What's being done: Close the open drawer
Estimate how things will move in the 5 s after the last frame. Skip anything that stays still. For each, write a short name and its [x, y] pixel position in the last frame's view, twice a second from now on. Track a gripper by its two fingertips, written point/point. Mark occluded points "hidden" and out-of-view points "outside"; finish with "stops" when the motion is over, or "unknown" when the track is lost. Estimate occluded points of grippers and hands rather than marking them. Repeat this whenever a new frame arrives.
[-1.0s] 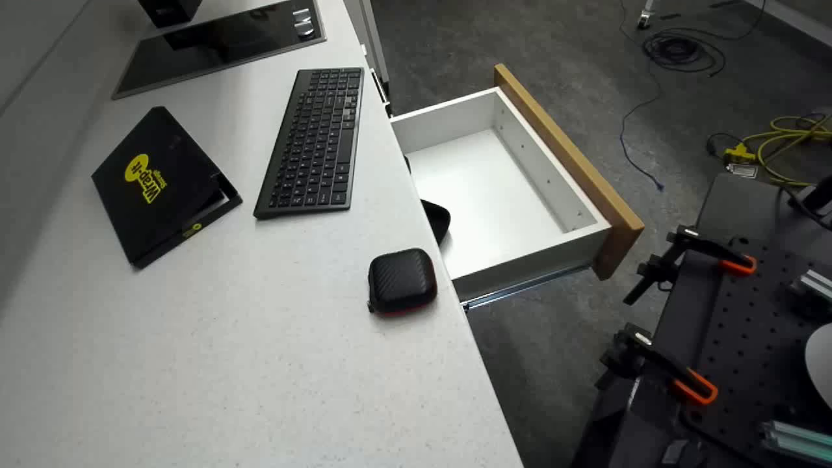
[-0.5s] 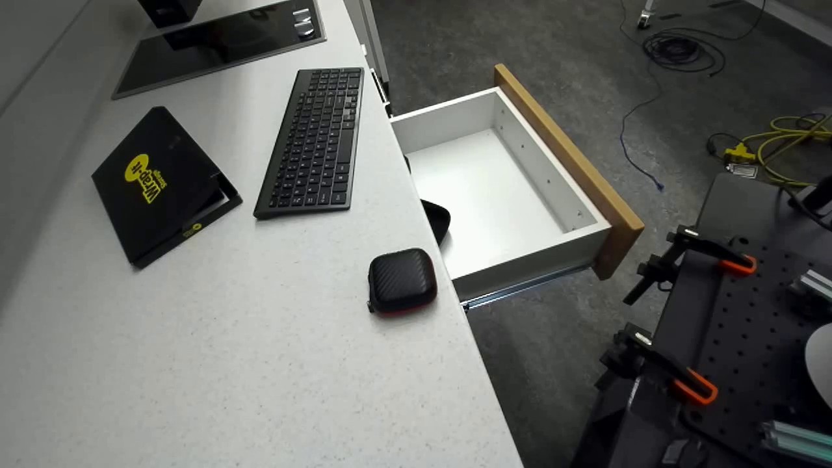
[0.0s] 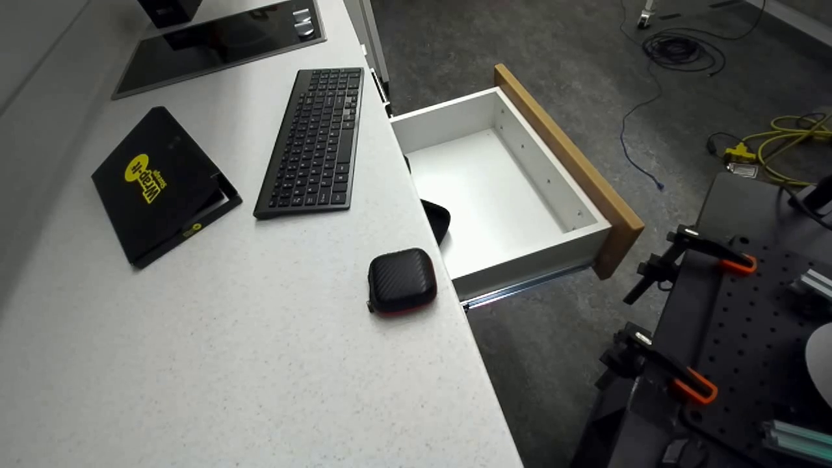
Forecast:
white drawer with wooden front: [495, 190] [495, 190] [495, 190] [495, 190] [495, 190] [485, 193] [465, 200] [442, 207] [420, 214] [411, 217] [383, 226]
black two-finger gripper: outside [660, 20]/[712, 0] [635, 45]/[686, 23] [599, 85]/[649, 61] [587, 111]/[640, 89] [556, 133]/[608, 115] [526, 146]/[575, 131] [507, 153]/[554, 137] [488, 159]/[533, 143] [476, 167]/[521, 154] [450, 183]/[491, 169]

